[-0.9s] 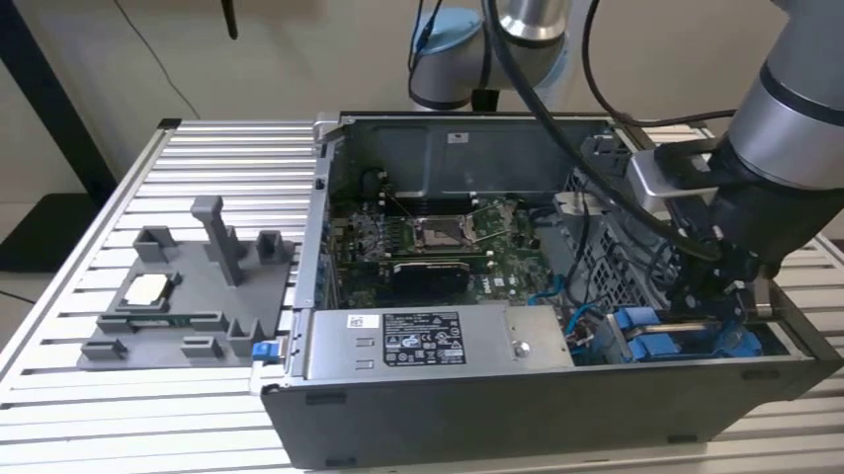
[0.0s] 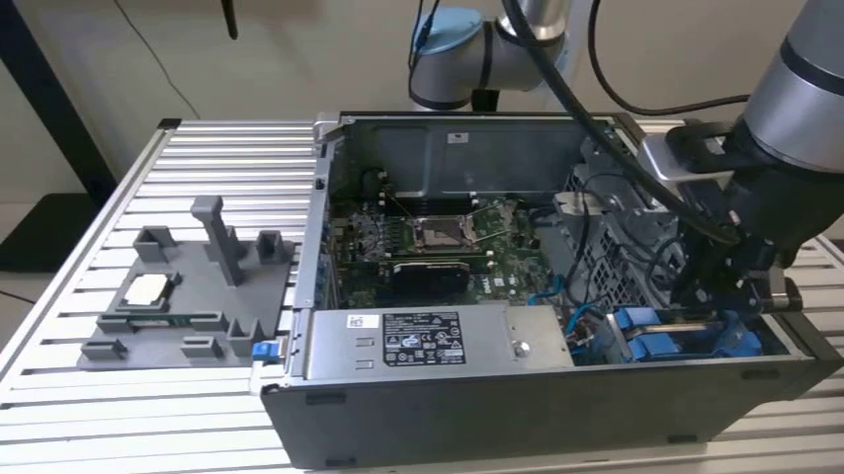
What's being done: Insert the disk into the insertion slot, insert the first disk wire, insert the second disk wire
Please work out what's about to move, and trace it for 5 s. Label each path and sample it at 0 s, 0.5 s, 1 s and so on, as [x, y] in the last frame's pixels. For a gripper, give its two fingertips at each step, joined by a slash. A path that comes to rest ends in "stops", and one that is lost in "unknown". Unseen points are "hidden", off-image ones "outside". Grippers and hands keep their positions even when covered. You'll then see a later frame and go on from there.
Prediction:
gripper: [685, 288]/[691, 301] [686, 287]/[692, 300] [686, 286]/[693, 301] [685, 283]/[694, 304] [687, 289]/[690, 296] [693, 291]/[696, 296] [699, 294]/[702, 300] stops

